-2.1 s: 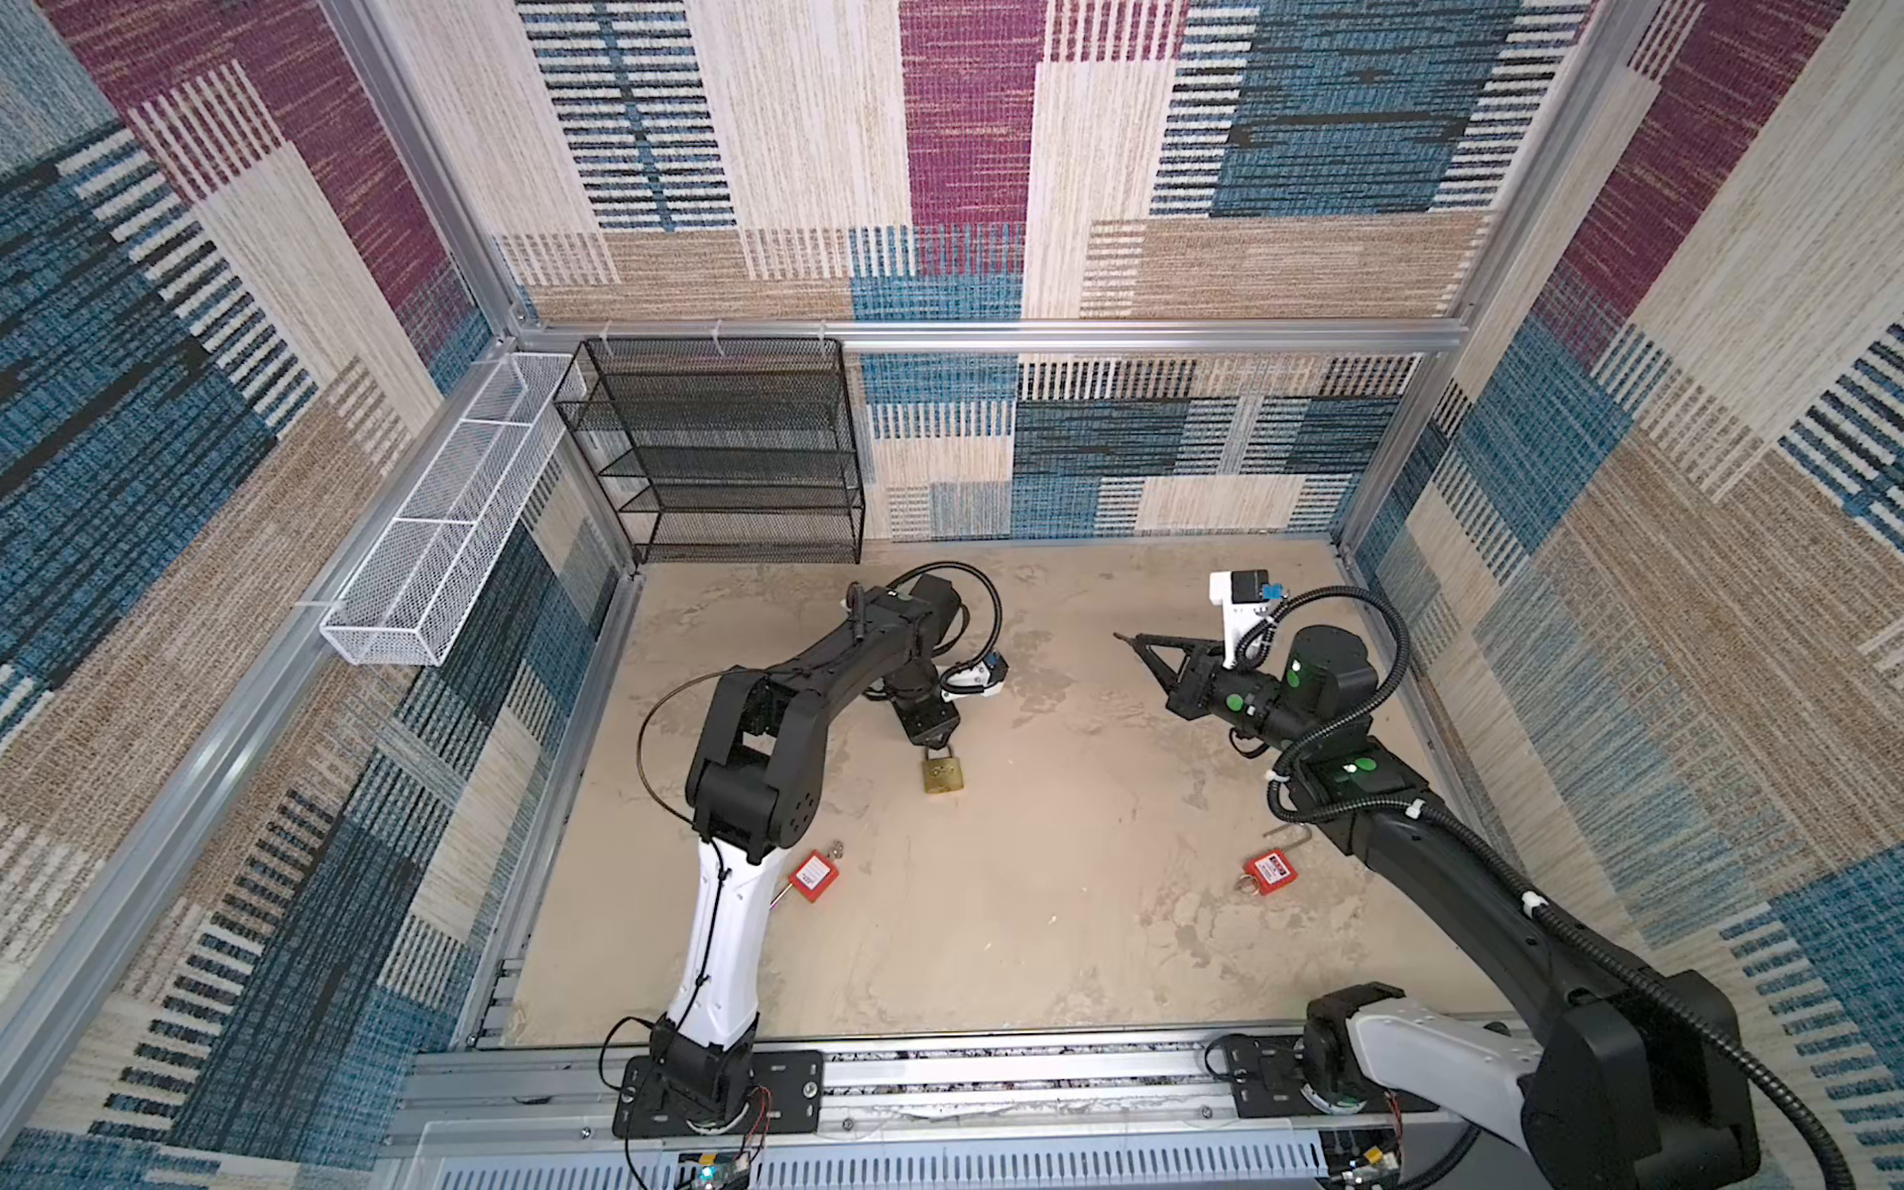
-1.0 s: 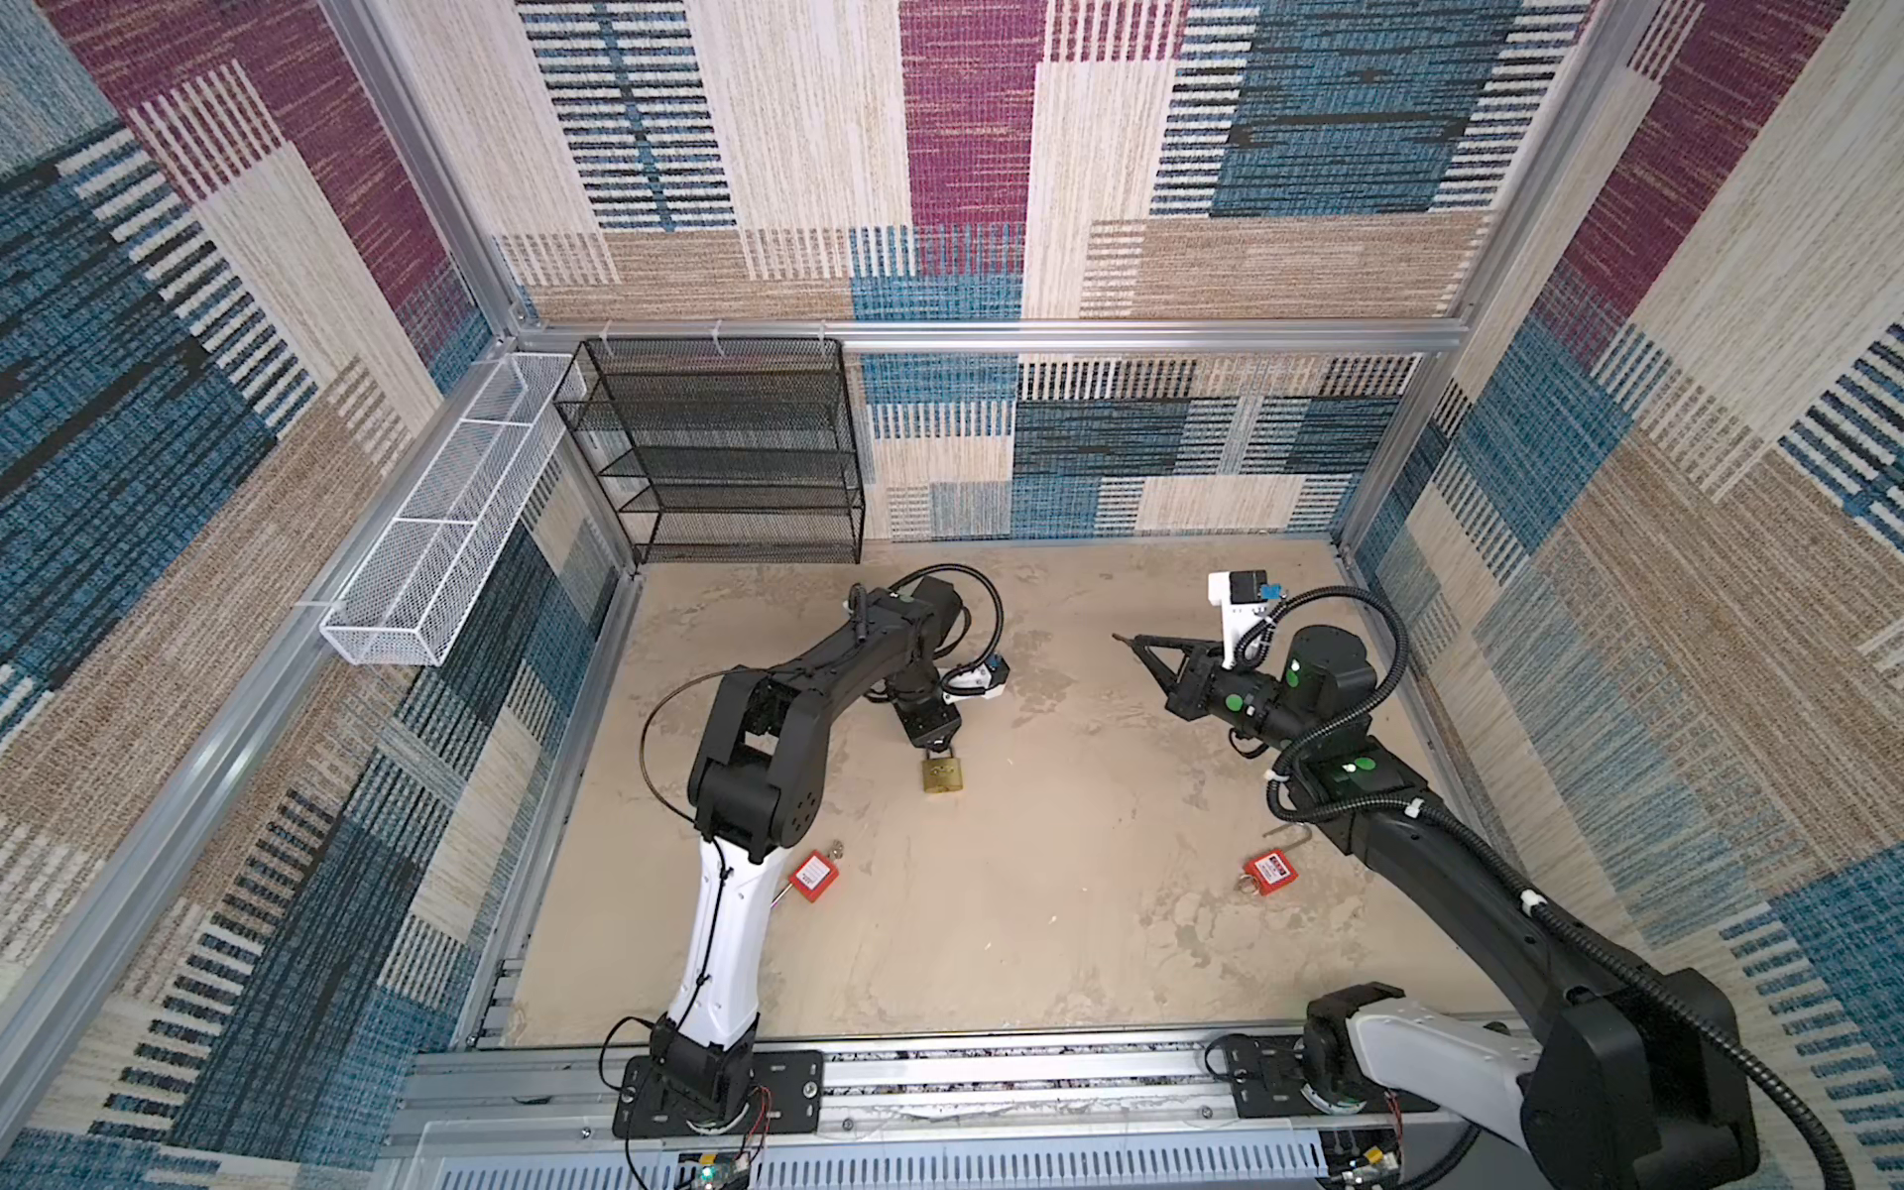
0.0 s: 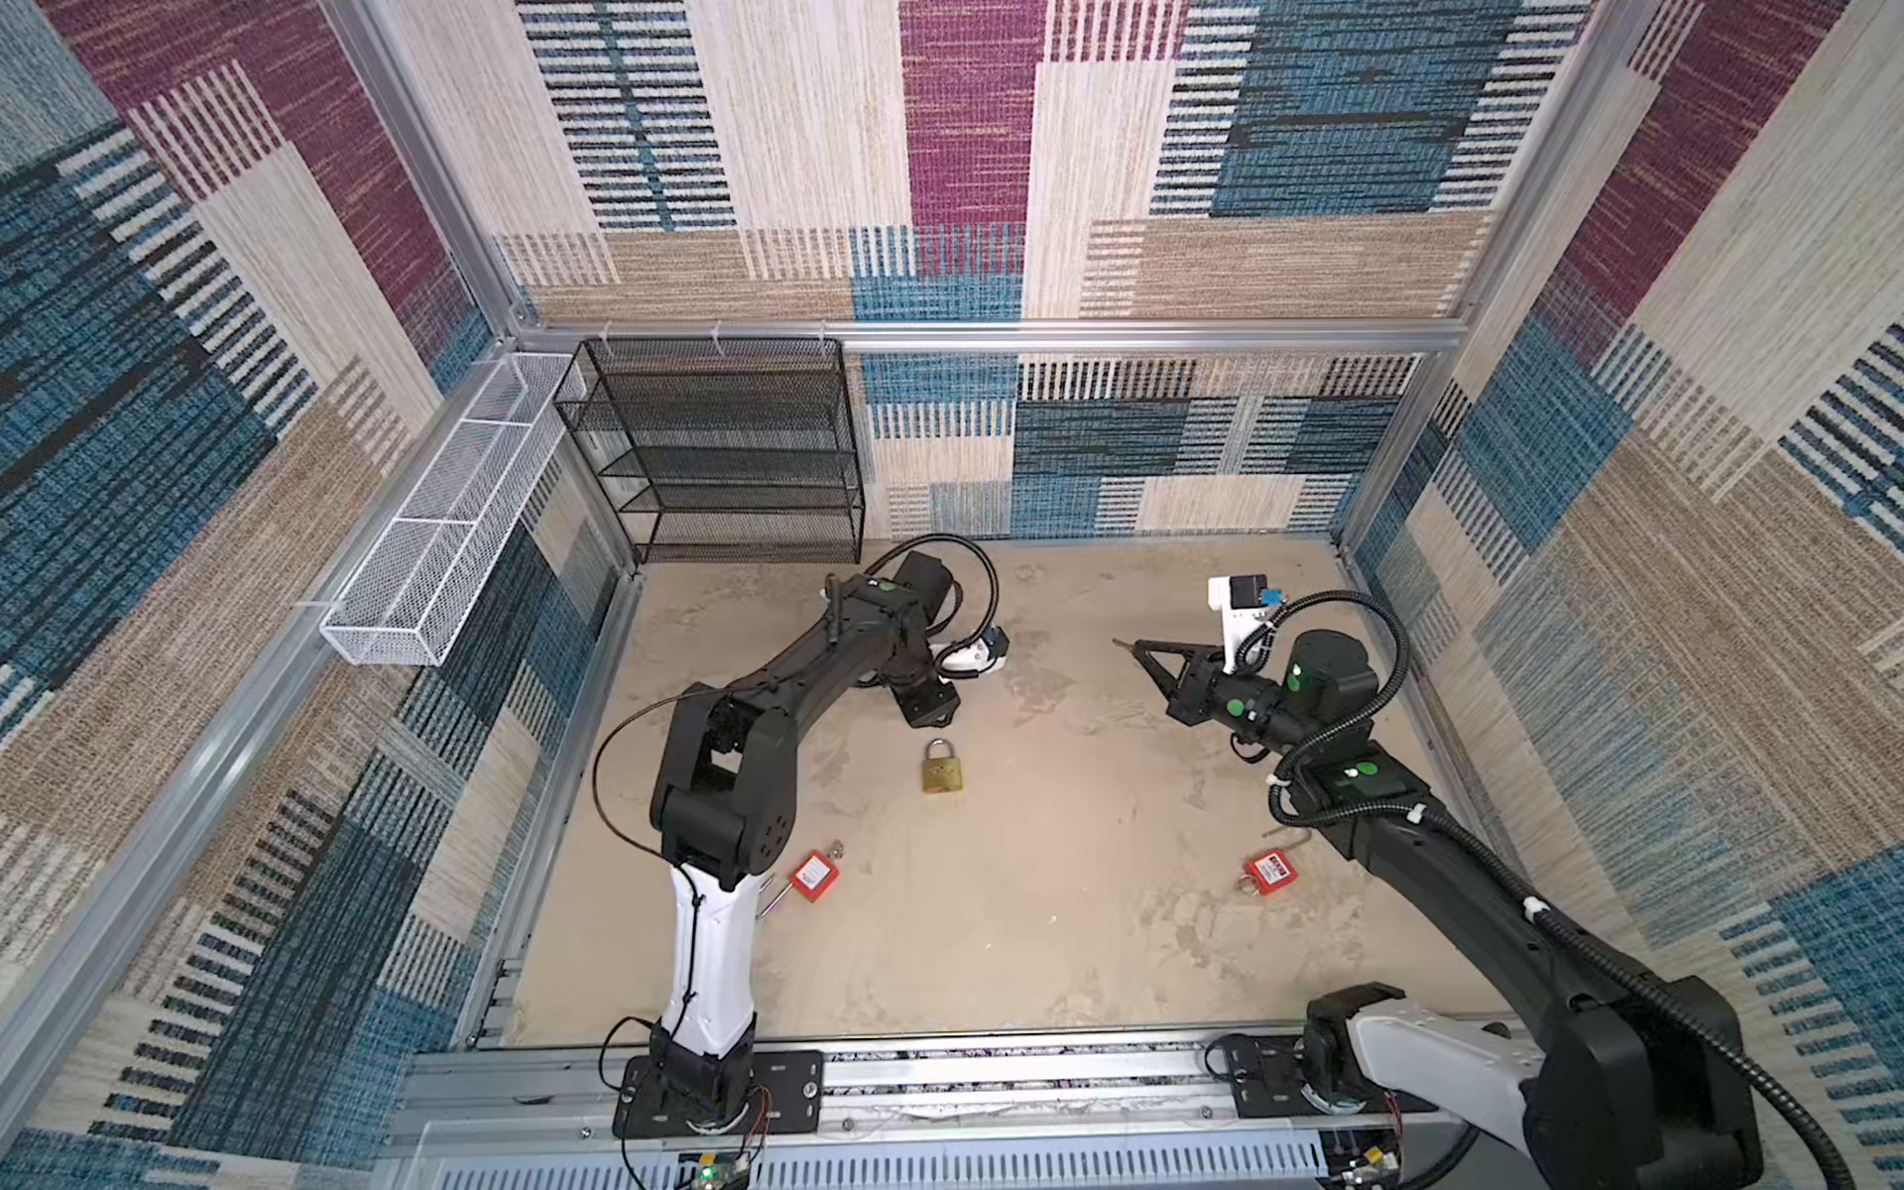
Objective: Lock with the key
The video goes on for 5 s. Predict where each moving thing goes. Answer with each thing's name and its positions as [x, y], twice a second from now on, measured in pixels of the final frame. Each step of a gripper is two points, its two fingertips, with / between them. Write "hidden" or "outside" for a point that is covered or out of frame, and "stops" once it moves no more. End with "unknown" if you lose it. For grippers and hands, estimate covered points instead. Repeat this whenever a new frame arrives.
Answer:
red padlock with long shackle: [800, 884] [800, 884] [800, 884] [800, 884] [800, 884] [800, 884] [800, 884] [800, 884] hidden hidden [851, 842]
small silver key: [1125, 643] [1069, 706] [1012, 745] [990, 754] [979, 762] stops
silver key with ring: [836, 851] [836, 851] [836, 851] [836, 851] [836, 851] [836, 851] [836, 851] hidden hidden hidden [897, 830]
robot's left gripper: [936, 705]/[946, 724] [922, 662]/[943, 685] [897, 722]/[925, 741] [886, 726]/[917, 744] [884, 730]/[916, 748] [877, 734]/[910, 753] [855, 758]/[890, 774] [814, 845]/[855, 844] [794, 900]/[838, 884] [798, 888]/[842, 869] [853, 824]/[898, 814]
robot's right gripper: [1136, 646]/[1137, 646] [1076, 708]/[1078, 708] [1025, 751]/[1026, 751] [990, 742]/[991, 743] [987, 746]/[991, 749] [984, 747]/[999, 759] [999, 727]/[1019, 733] [1029, 710]/[1050, 712] [1051, 699]/[1071, 701] stops

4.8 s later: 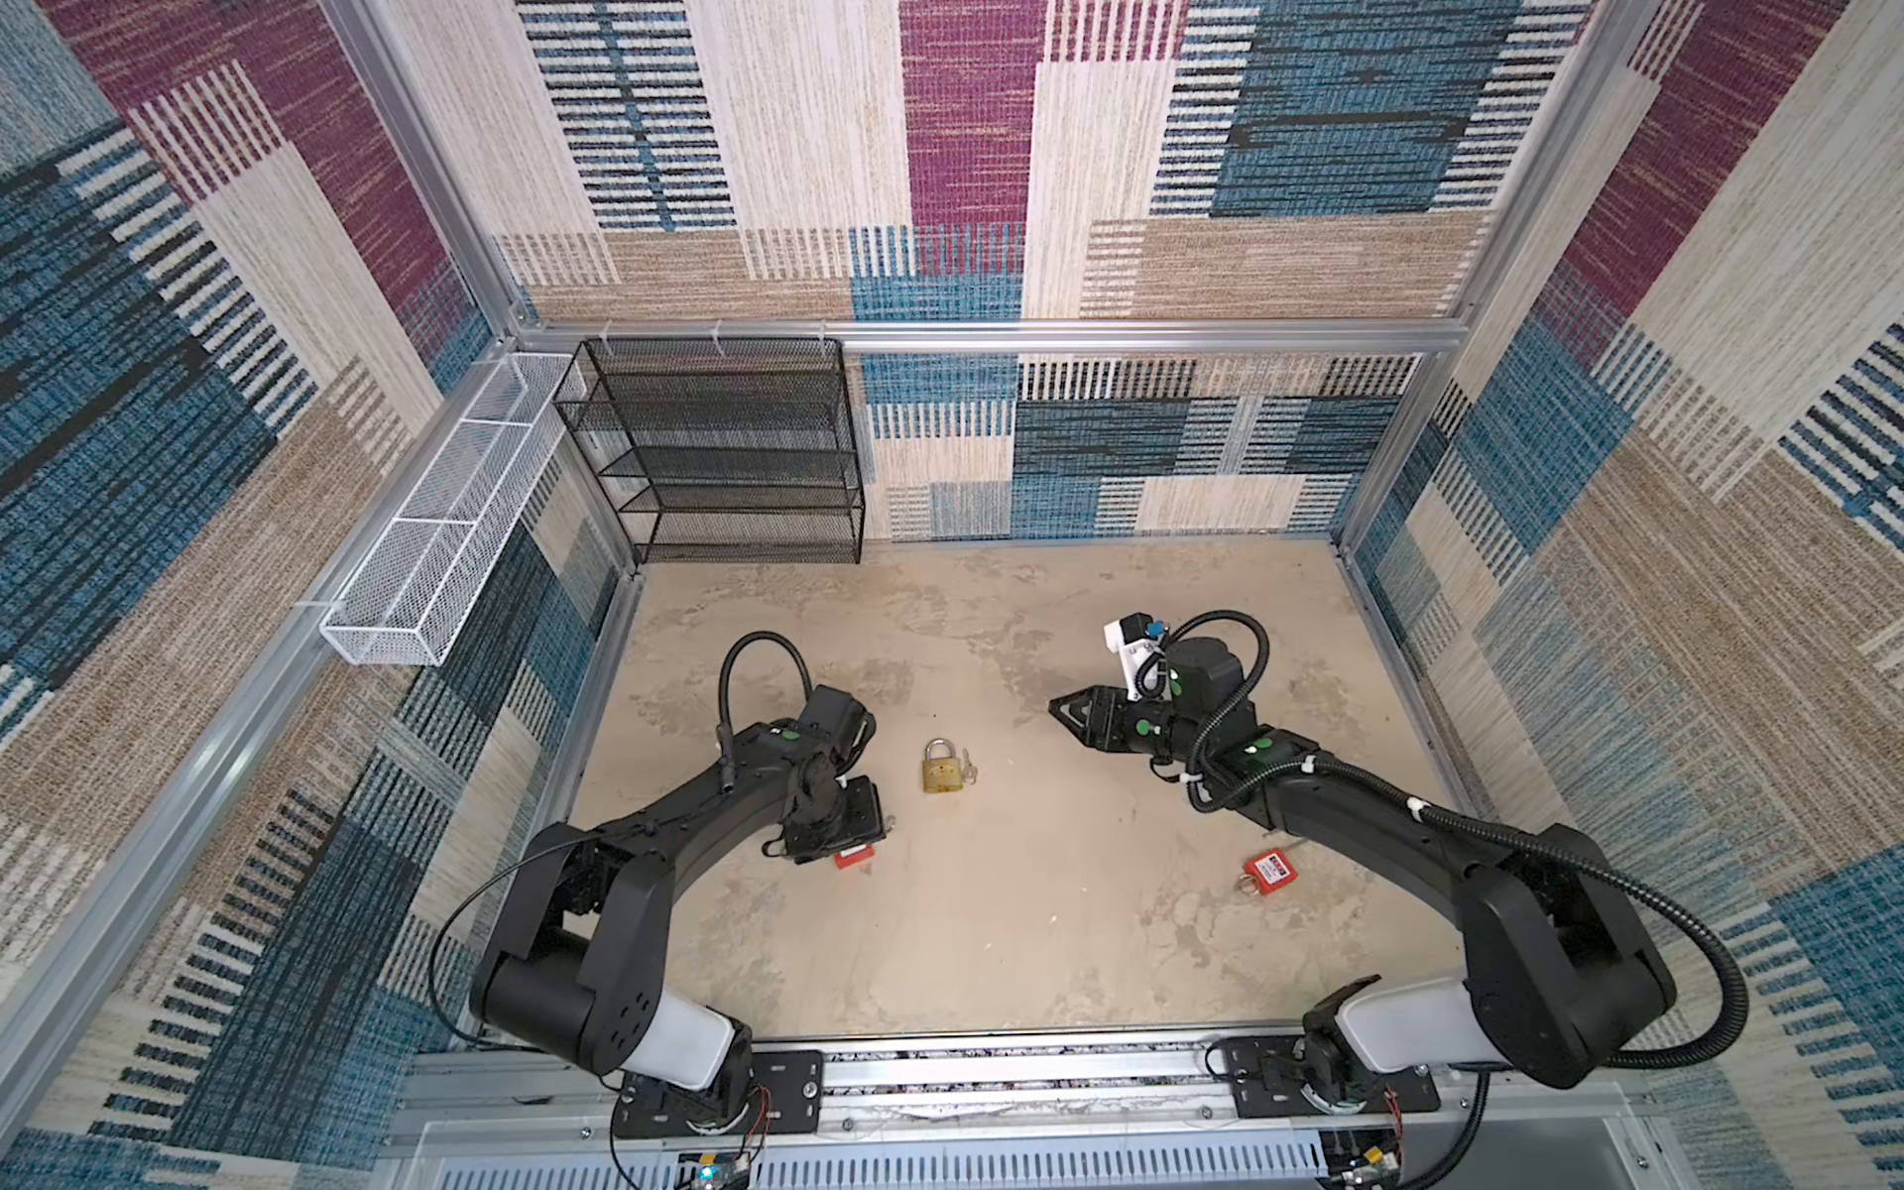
red padlock with long shackle: [839, 854] [863, 830] [863, 830] [863, 830] [863, 830] [863, 829] [862, 815] [856, 783] [850, 770] stops
silver key with ring: [884, 833] [910, 827] [910, 827] [910, 827] [910, 827] hidden hidden hidden hidden hidden [893, 776]
robot's left gripper: [833, 849]/[877, 836] [817, 793]/[867, 785] [796, 818]/[845, 803] [786, 841]/[829, 818] [780, 852]/[821, 825] [777, 850]/[815, 820] [786, 849]/[820, 819] [813, 824]/[837, 794] [833, 794]/[851, 770] [848, 779]/[859, 764] [847, 774]/[853, 766]
robot's right gripper: [1051, 705]/[1070, 707] [1051, 725]/[1071, 718] [997, 834]/[1010, 793] [925, 861]/[929, 805] [888, 851]/[889, 795] [880, 848]/[879, 808] [879, 837]/[880, 806] [874, 803]/[877, 772] [864, 790]/[866, 758] stops

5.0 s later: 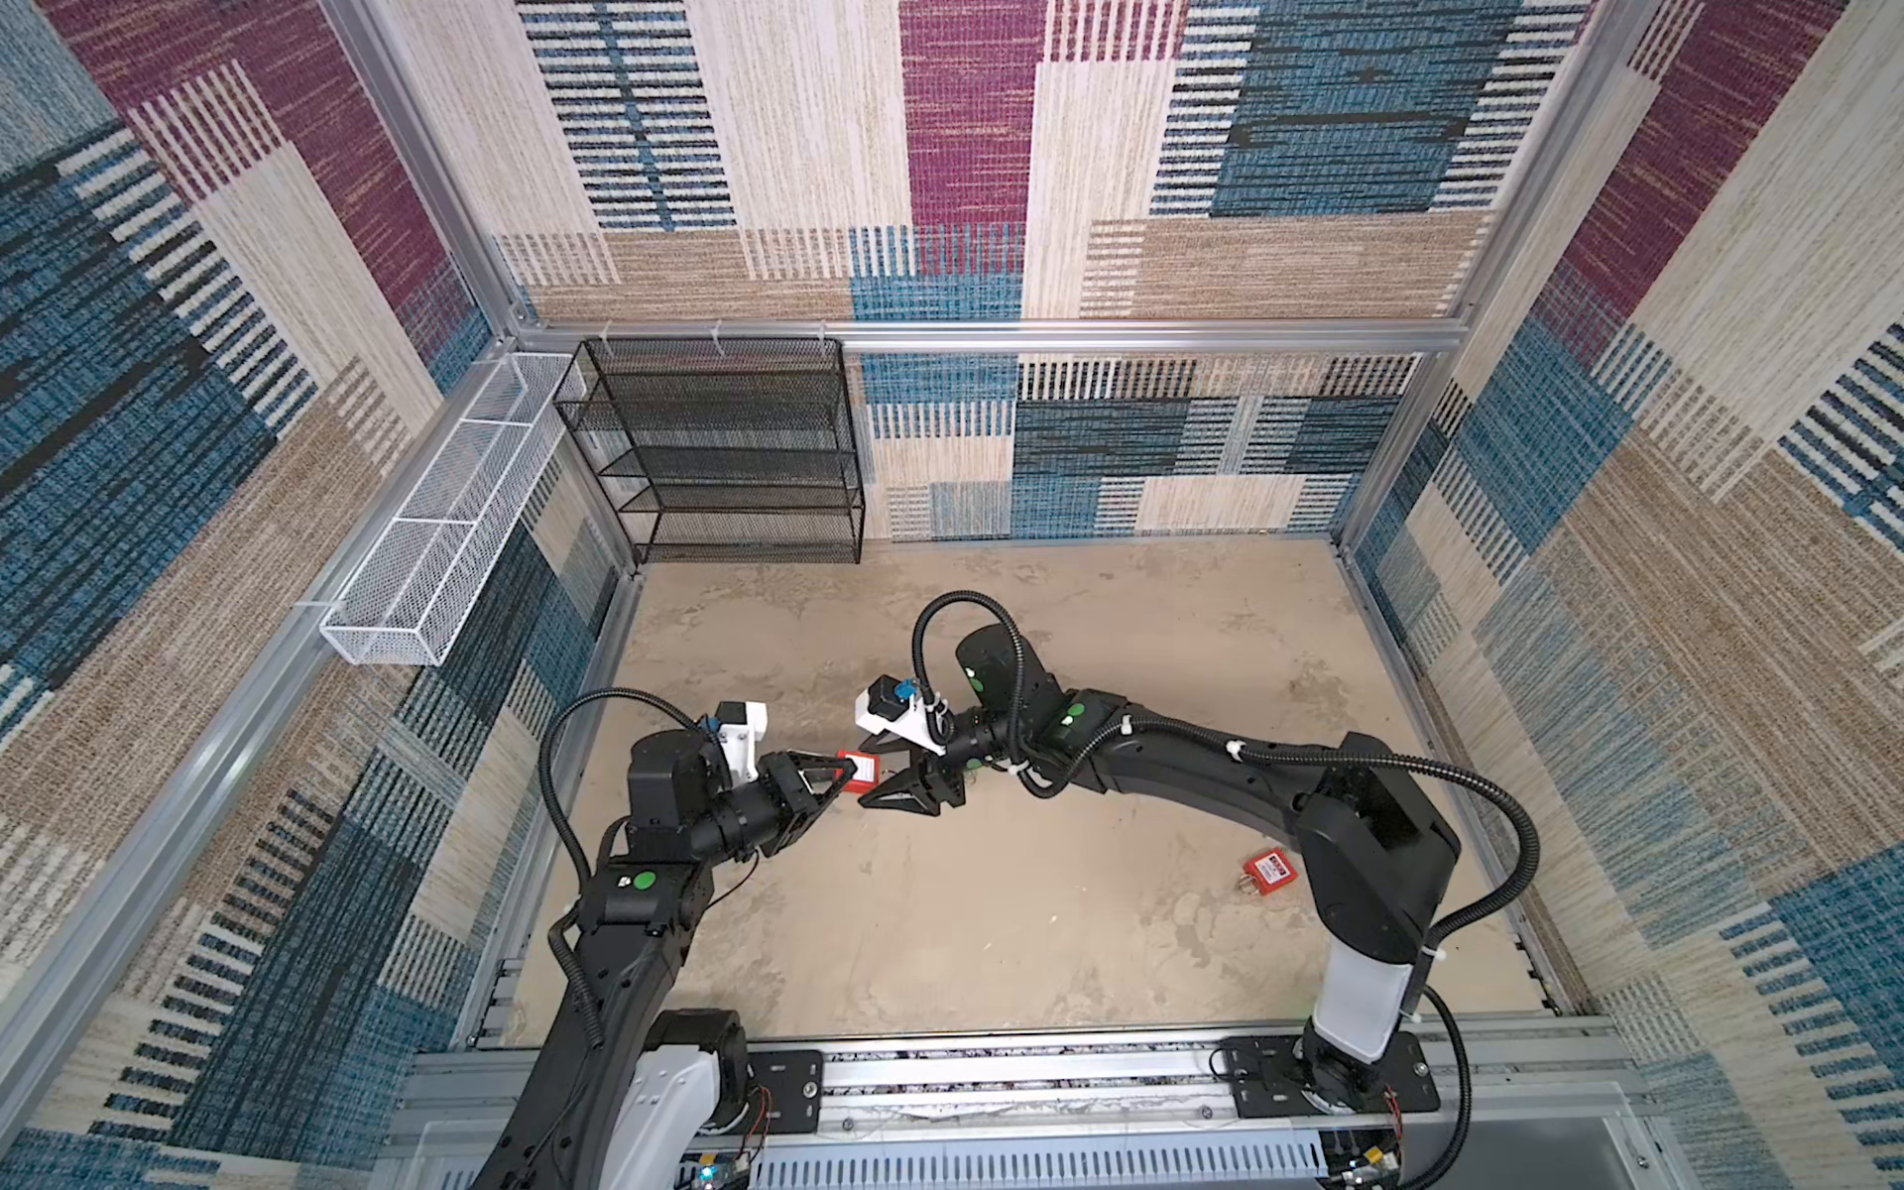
red padlock with long shackle: [845, 771] [845, 744] [845, 678] [847, 667] [849, 660] [852, 660] [858, 659] [864, 658] [894, 648] [913, 659] [922, 671]
silver key with ring: [893, 776] [898, 753] [898, 684] [902, 673] [904, 666] hidden hidden hidden hidden hidden hidden
robot's left gripper: [847, 774]/[853, 766] [850, 748]/[855, 742] [847, 676]/[851, 678] stops
robot's right gripper: [862, 800]/[863, 751] [910, 745]/[922, 693] [946, 666]/[956, 632] [923, 666]/[920, 641] [885, 671]/[880, 648] [873, 671]/[871, 661] [872, 670]/[870, 663] [881, 664]/[879, 657] [914, 652]/[913, 645] [940, 663]/[939, 656] [940, 678]/[938, 670]

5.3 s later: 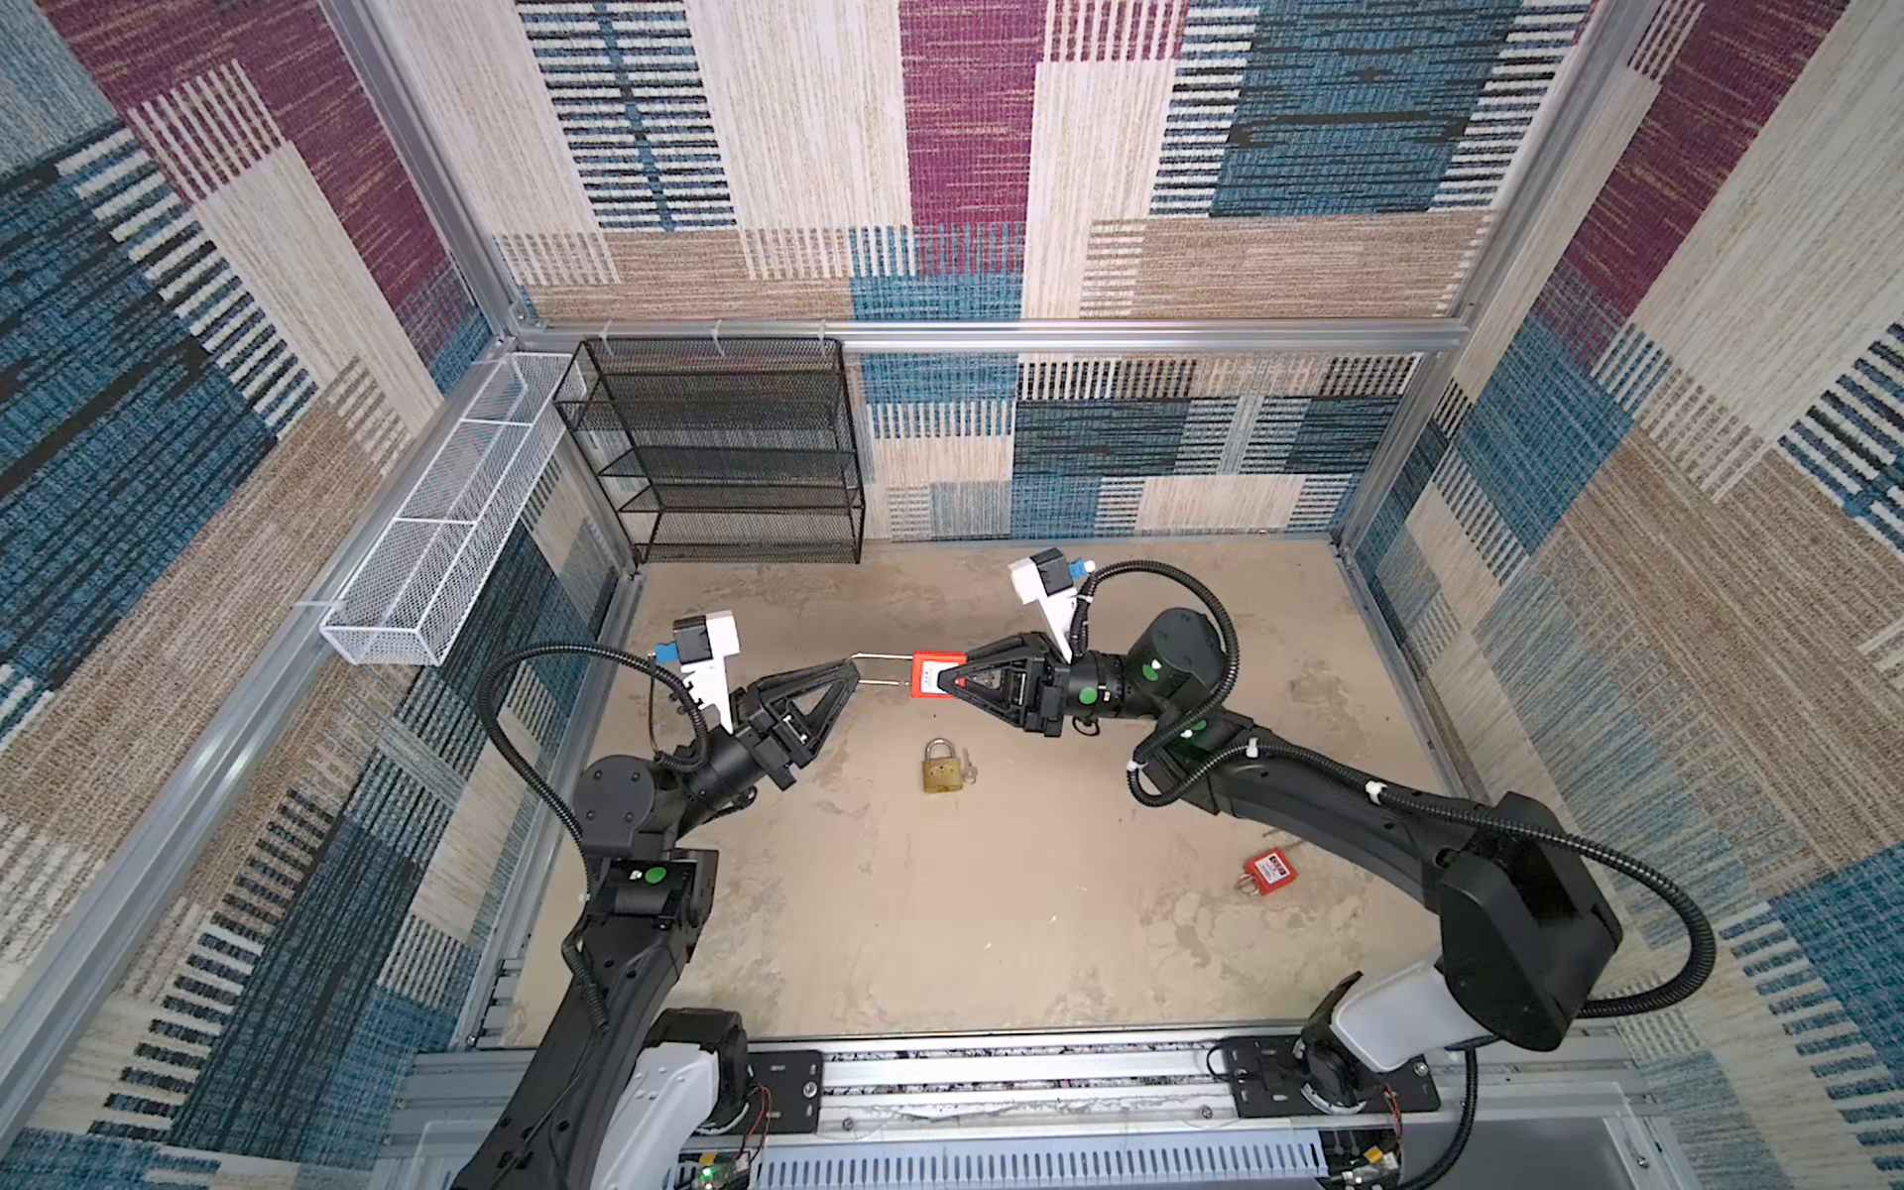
red padlock with long shackle: [922, 672] [922, 675] [912, 676] [901, 677] [890, 678] [873, 672] stops
robot's right gripper: [940, 678]/[938, 670] [940, 679]/[938, 671] [929, 680]/[926, 672] [918, 680]/[915, 672] [906, 681]/[904, 673] [885, 678]/[883, 671] [882, 675]/[880, 667] [888, 685]/[881, 661] [916, 652]/[914, 634] [914, 660]/[913, 644] [915, 668]/[914, 654]

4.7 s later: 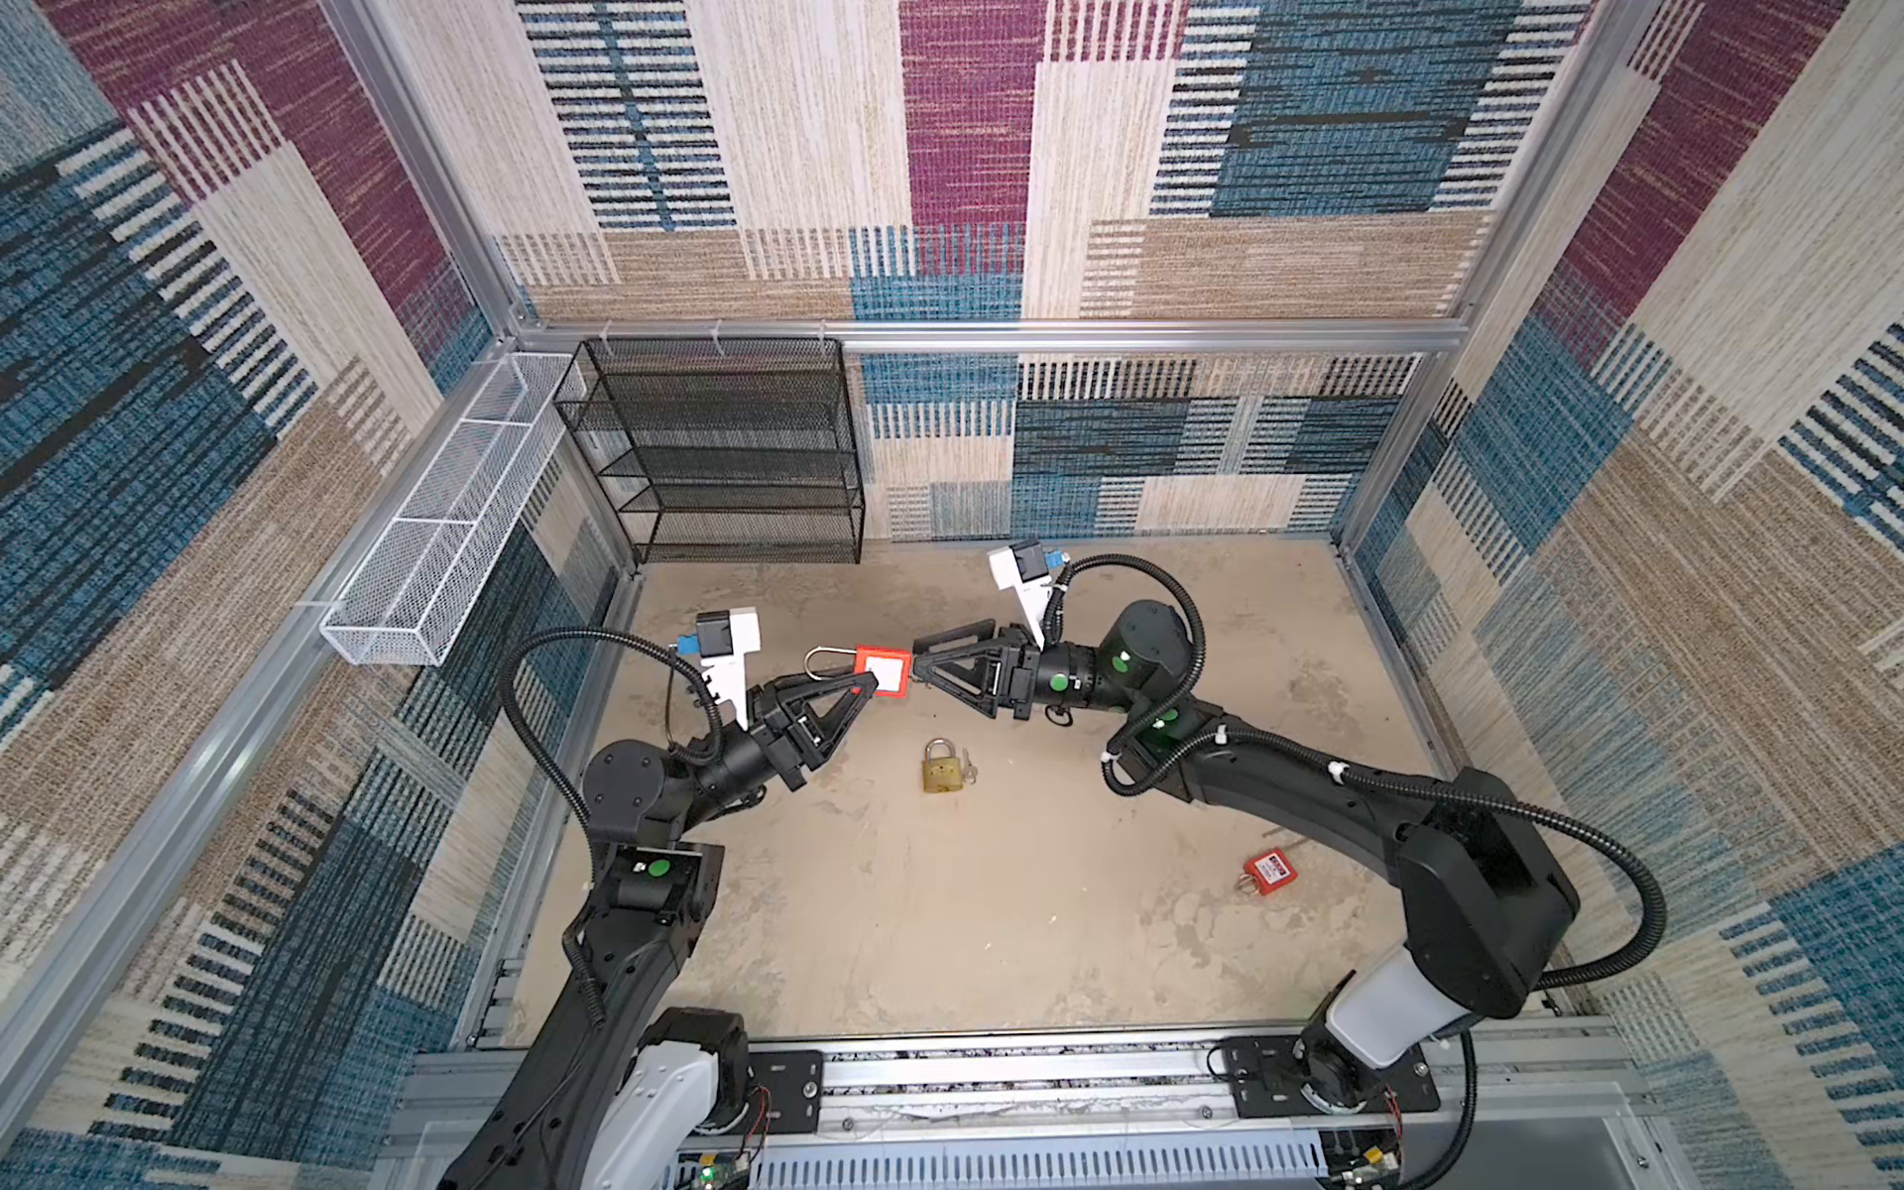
red padlock with long shackle: [872, 669] [869, 669] [869, 669] [872, 671] [870, 672] [866, 668] [858, 657] [892, 681] [939, 713] [992, 749] [1004, 756]
silver key with ring: [922, 675] [919, 675] [919, 678] [922, 681] [921, 681] [923, 678] [935, 668] [980, 647] [1022, 645] [1058, 662] [1088, 675]
robot's left gripper: [868, 670]/[872, 676] [868, 670]/[872, 675] [868, 669]/[872, 674] [867, 669]/[871, 674] [862, 668]/[866, 672] [862, 669]/[866, 674] [853, 658]/[859, 661] [887, 676]/[894, 678] [939, 722]/[946, 724] [993, 747]/[1000, 752] [1000, 759]/[1006, 766]
robot's right gripper: [915, 666]/[914, 649] [915, 669]/[913, 658] [912, 670]/[912, 667] [917, 674]/[917, 672] [912, 669]/[912, 667] [921, 672]/[921, 671] [946, 667]/[946, 665] [995, 648]/[996, 647] [1030, 646]/[1032, 644] [1062, 666]/[1065, 664] [1101, 680]/[1104, 679]

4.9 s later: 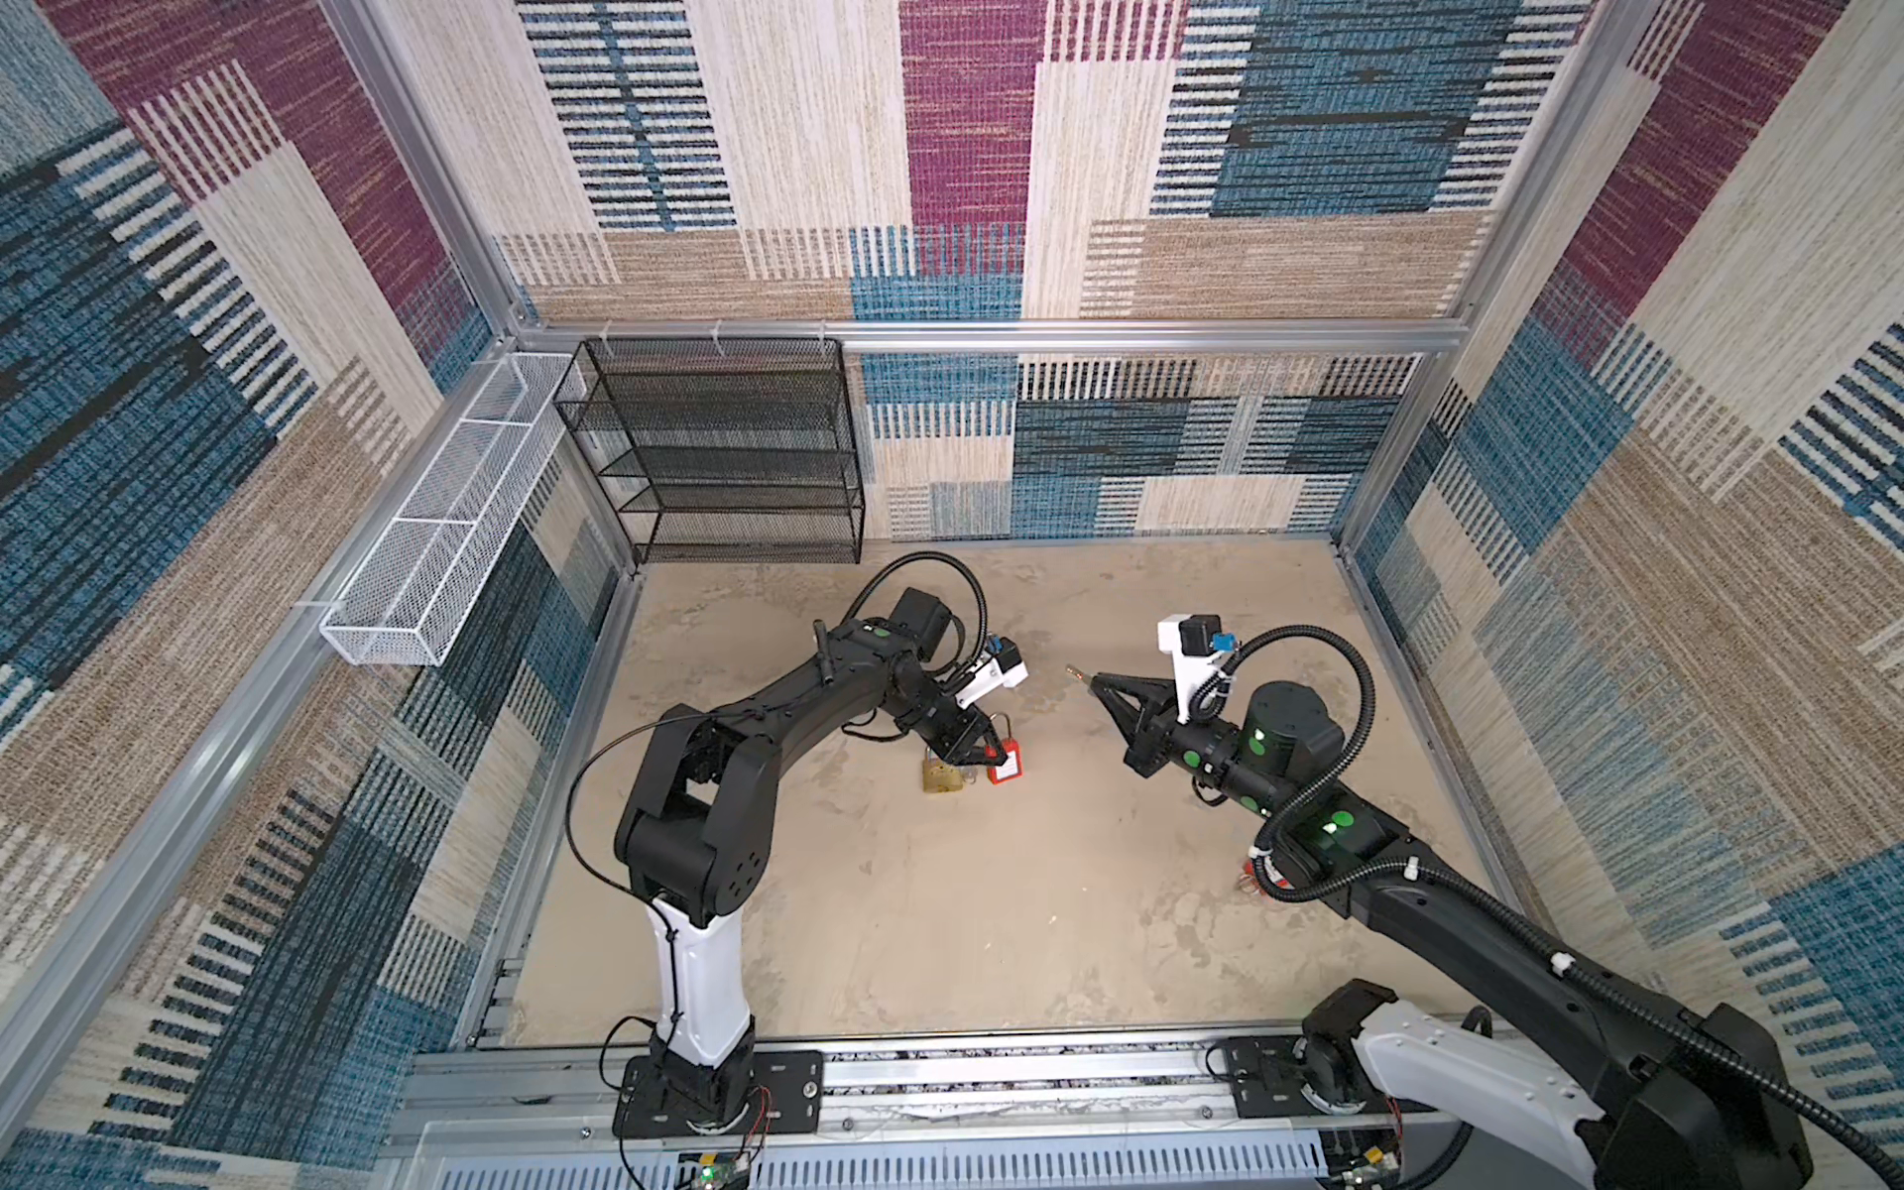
silver key with ring: [1083, 675] [1110, 672] [1110, 672] [1113, 669] [1113, 669] [1113, 669] [1119, 668] [1136, 665] stops
robot's left gripper: [998, 754]/[1005, 761] [1006, 770]/[1012, 777] [1010, 767]/[1016, 774] [1013, 765]/[1020, 772] [1000, 755]/[1017, 771] [996, 742]/[1015, 759] [994, 722]/[1018, 740] [1011, 723]/[1042, 740] [1013, 734]/[1043, 755] [1011, 741]/[1037, 761] [1009, 746]/[1034, 769]
robot's right gripper: [1094, 681]/[1097, 680] [1123, 679]/[1125, 678] [1122, 678]/[1124, 677] [1125, 677]/[1128, 676] [1126, 677]/[1129, 676] [1127, 679]/[1130, 678] [1125, 680]/[1128, 679] [1146, 670]/[1148, 669] stops

